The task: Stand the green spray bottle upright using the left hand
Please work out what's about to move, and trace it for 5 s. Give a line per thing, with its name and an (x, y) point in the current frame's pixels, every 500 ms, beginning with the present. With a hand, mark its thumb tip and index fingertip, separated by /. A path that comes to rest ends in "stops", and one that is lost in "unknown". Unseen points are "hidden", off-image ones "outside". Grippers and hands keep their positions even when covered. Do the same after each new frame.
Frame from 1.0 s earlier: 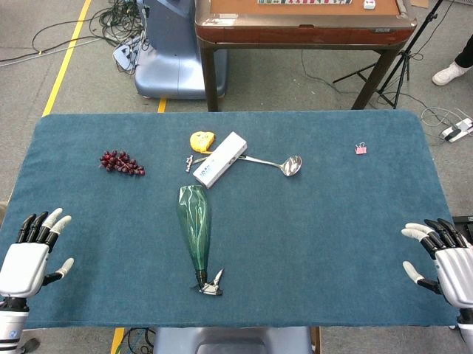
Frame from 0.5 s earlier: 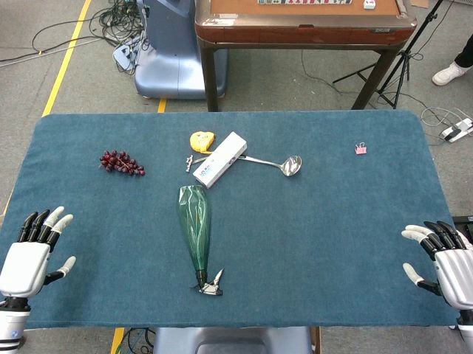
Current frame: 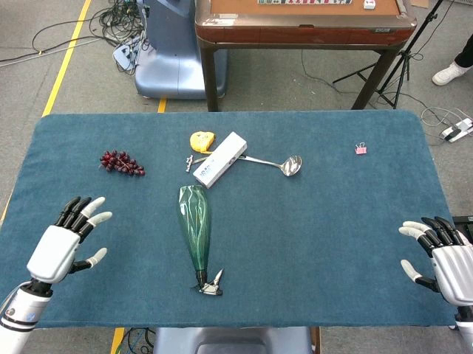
left robot hand: (106, 249)/(111, 214) (158, 251)/(177, 220) (190, 249)/(213, 221) (201, 247)/(222, 217) (220, 248)/(224, 215) (204, 228)/(197, 200) (174, 219)/(161, 197) (172, 222)/(164, 196) (181, 242)/(200, 215) (193, 242)/(210, 223) (204, 241)/(218, 226)

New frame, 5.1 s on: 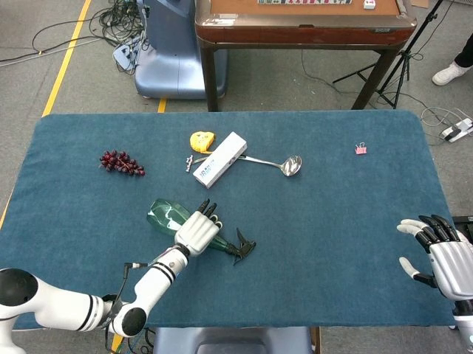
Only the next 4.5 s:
green spray bottle: (194, 229) (194, 226) (191, 224) (191, 219) (196, 208) (193, 200) (186, 197) (176, 198) (169, 199) (169, 199)
left robot hand: (206, 242)/(220, 227) (206, 241)/(220, 225) (203, 239)/(217, 223) (201, 234)/(211, 210) (201, 221)/(205, 195) (196, 211)/(195, 184) (188, 208)/(184, 181) (178, 210)/(174, 177) (168, 212)/(167, 177) (158, 215)/(153, 178)

